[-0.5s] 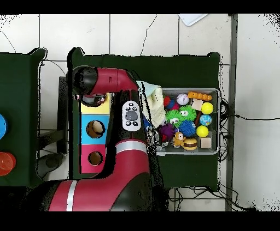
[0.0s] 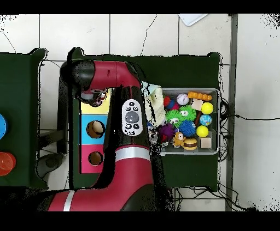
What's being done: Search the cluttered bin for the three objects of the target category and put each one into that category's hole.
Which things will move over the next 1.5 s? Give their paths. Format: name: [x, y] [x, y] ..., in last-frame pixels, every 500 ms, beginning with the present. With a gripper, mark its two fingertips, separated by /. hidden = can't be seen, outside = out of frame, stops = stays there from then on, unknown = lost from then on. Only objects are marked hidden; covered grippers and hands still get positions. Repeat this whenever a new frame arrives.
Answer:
gripper: [98, 97]/[98, 97] [111, 87]/[111, 87] [152, 74]/[152, 74] [177, 79]/[177, 79]

